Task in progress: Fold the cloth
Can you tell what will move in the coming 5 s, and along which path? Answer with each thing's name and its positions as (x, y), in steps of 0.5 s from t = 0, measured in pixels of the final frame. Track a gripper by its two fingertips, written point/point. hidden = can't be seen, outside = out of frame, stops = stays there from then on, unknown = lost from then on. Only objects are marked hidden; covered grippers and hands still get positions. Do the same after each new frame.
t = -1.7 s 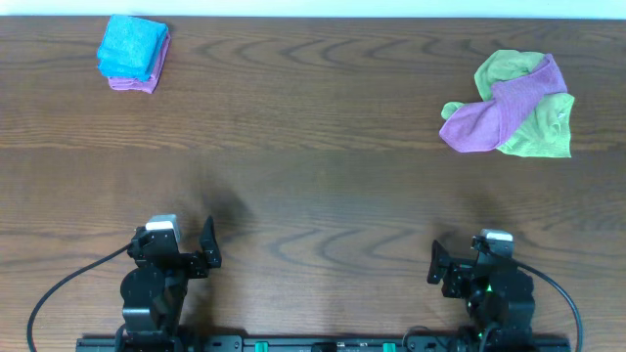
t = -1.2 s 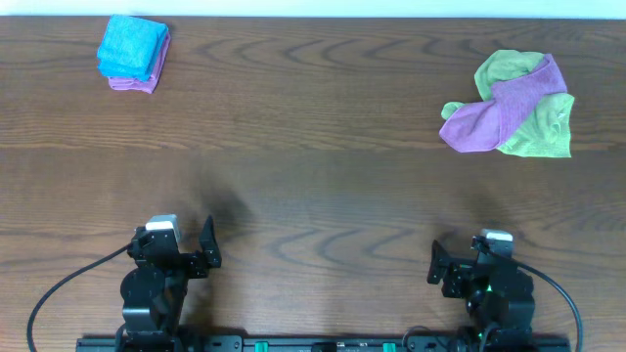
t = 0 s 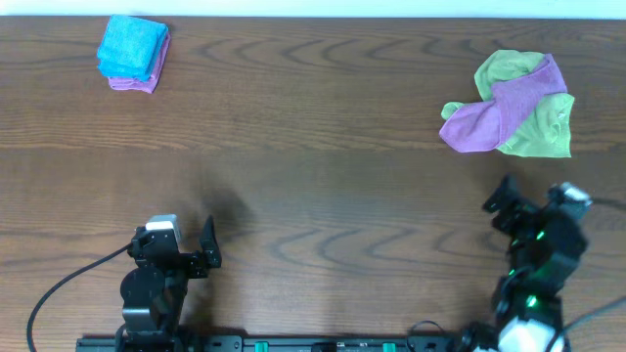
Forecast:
green cloth with white tag: (523, 124) (523, 124) (523, 124) (523, 124) (523, 124) (523, 124) (518, 66) (492, 47) (435, 85) (377, 123) (342, 146)
robot's right gripper: (507, 174)/(551, 199) (541, 108)/(581, 130) (549, 104)/(561, 112) (564, 105)/(564, 105) (554, 103)/(587, 116) (544, 129)/(544, 129) (577, 1)/(577, 1) outside (316, 18)/(316, 18) (380, 70)/(429, 57) (357, 101)/(384, 87)

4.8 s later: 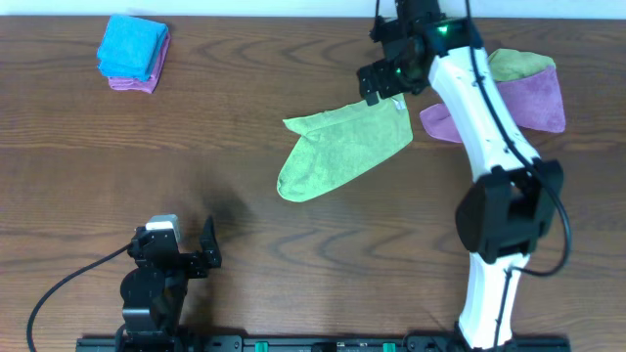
green cloth with white tag: (342, 146) (342, 146) (342, 146) (343, 146) (343, 148) (343, 149) (343, 146) (342, 134) (340, 122) stops
robot's right gripper: (361, 93)/(401, 79) (348, 103)/(348, 103) (303, 125)/(303, 125) (303, 122)/(303, 122) (308, 128)/(308, 128) (309, 120)/(309, 120) (309, 137)/(309, 137) (293, 110)/(293, 110) (321, 70)/(322, 70) (383, 76)/(383, 76) (398, 122)/(398, 122)

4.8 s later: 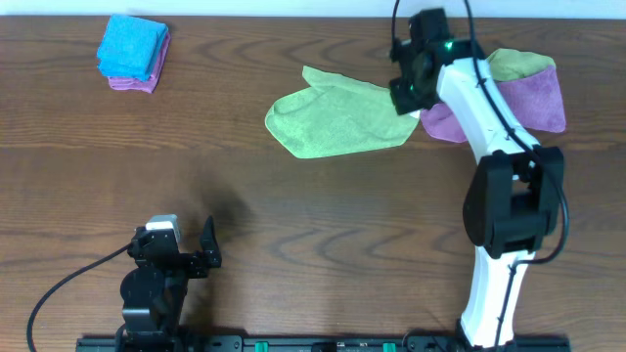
green cloth with white tag: (339, 117) (339, 117) (315, 118) (316, 138) (320, 137) (320, 137) (320, 137) (327, 135) (347, 132) (366, 128) (353, 151)
robot's right gripper: (403, 107)/(403, 107) (397, 129)/(397, 129) (359, 156)/(359, 156) (326, 174)/(326, 174) (365, 163)/(365, 163) (364, 184)/(379, 179) (363, 216)/(380, 213) (361, 206)/(370, 205) (385, 114)/(385, 114) (322, 90)/(322, 90) (324, 144)/(343, 128)

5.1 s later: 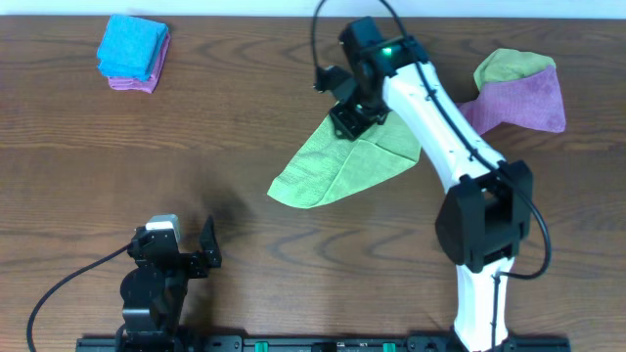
robot's left gripper: (162, 222)/(210, 219) (162, 222)/(210, 219) (162, 222)/(210, 219) (162, 222)/(210, 219) (162, 222)/(210, 219) (162, 222)/(210, 219) (162, 222)/(210, 219) (160, 223)/(208, 219) (158, 219)/(207, 215) (206, 199)/(246, 215) (280, 173)/(315, 196)
robot's right gripper: (339, 136)/(348, 129) (371, 150)/(385, 145) (373, 151)/(387, 146) (369, 159)/(375, 157) (381, 186)/(381, 186) (393, 164)/(393, 164) (395, 198)/(396, 198) (373, 147)/(400, 141) (384, 162)/(431, 149) (406, 247)/(454, 227) (403, 247)/(451, 229)

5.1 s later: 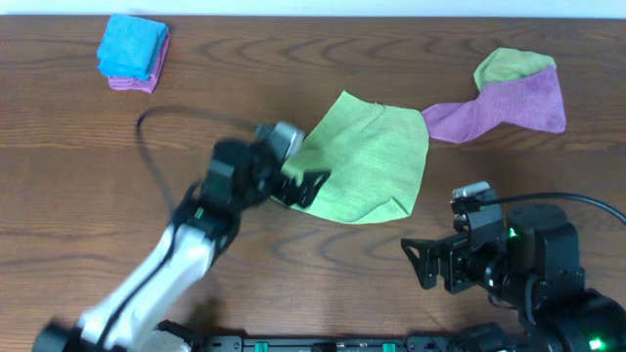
green cloth with white tag: (355, 162) (355, 162) (355, 162) (355, 162) (355, 162) (341, 159) (318, 153) (297, 145) (298, 145) (301, 149) (303, 153)
robot's left gripper: (296, 144)/(331, 167) (336, 71)/(368, 92) (362, 63)/(379, 78) (353, 90)/(354, 91) (349, 97)/(349, 97) (337, 105)/(338, 105) (245, 104)/(246, 104) (236, 103)/(237, 103) (244, 95)/(245, 95) (248, 126)/(249, 126) (260, 157)/(261, 157)
robot's right gripper: (403, 243)/(451, 225) (408, 225)/(459, 211) (411, 235)/(462, 225) (411, 234)/(462, 223) (412, 230)/(464, 221) (415, 229)/(468, 220) (408, 209)/(460, 201) (393, 154)/(395, 153) (363, 148)/(363, 148) (362, 177)/(362, 177) (368, 167)/(368, 167)

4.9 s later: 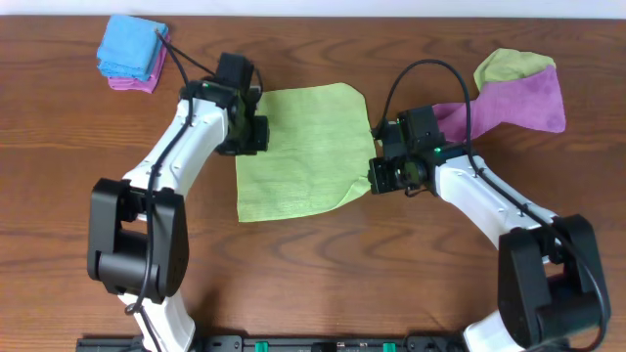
robot's left gripper: (256, 149)/(257, 149) (269, 171)/(270, 171) (270, 171)/(271, 171) (270, 171)/(271, 171) (270, 171)/(271, 171) (270, 172)/(271, 172) (254, 147)/(255, 147) (226, 210)/(238, 203) (218, 224)/(244, 209) (229, 219)/(254, 202) (224, 221)/(250, 204)
robot's right gripper: (369, 176)/(369, 176) (372, 185)/(372, 185) (370, 201)/(370, 201) (359, 180)/(369, 178) (362, 205)/(362, 205) (368, 217)/(368, 217) (371, 209)/(372, 209) (389, 223)/(401, 223) (371, 210)/(387, 211) (363, 203)/(387, 206) (367, 209)/(390, 213)

